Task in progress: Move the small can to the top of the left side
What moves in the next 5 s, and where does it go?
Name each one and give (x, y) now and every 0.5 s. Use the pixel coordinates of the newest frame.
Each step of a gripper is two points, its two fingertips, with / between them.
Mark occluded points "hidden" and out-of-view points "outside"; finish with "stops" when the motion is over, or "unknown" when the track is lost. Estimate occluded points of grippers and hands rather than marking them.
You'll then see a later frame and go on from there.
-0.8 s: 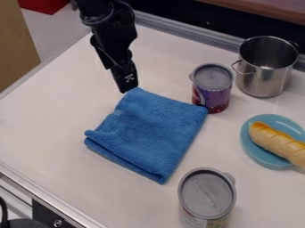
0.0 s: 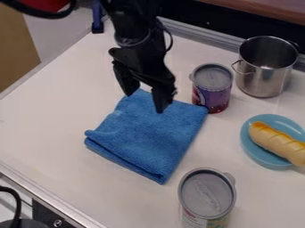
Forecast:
small purple can: (212, 88) (212, 88) (212, 88) (212, 88) (211, 88) (200, 82) (192, 74) (178, 68) (161, 60) (147, 54) (142, 53)
black robot gripper: (130, 95)/(161, 112) (162, 100)/(199, 107) (187, 103)/(228, 102) (201, 103)/(239, 99) (199, 105)/(236, 100) (187, 100)/(223, 94) (178, 88)/(213, 82) (164, 79)/(199, 75) (148, 71)/(181, 67) (134, 66)/(165, 62) (126, 65)/(159, 63)

